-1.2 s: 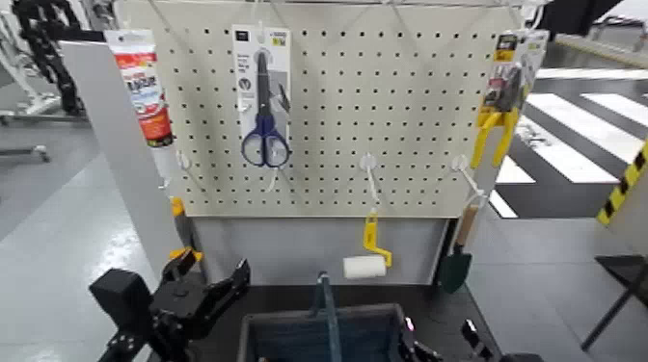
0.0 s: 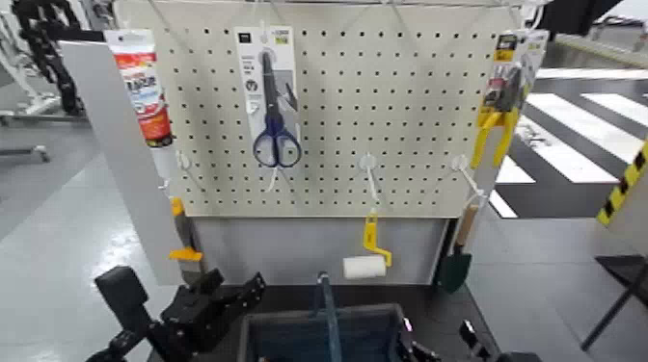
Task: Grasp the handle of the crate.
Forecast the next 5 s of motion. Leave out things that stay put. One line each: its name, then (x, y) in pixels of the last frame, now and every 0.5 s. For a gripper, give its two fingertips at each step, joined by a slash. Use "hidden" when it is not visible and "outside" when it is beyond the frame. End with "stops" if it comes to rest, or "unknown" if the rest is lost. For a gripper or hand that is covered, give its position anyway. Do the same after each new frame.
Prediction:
dark blue crate with handle: (323, 338) (323, 338) (323, 338) (323, 338) (323, 338) (323, 338) (324, 335) (330, 339) (336, 345) (340, 349) (342, 353)
left gripper: (217, 273)/(259, 276) (236, 305)/(271, 288) (265, 356)/(288, 304) (295, 355)/(303, 297) (312, 349)/(316, 288) (328, 336)/(330, 292) (336, 323)/(340, 304) (343, 326)/(346, 312) (349, 334)/(352, 321) (354, 340)/(357, 328) (357, 346)/(360, 334)

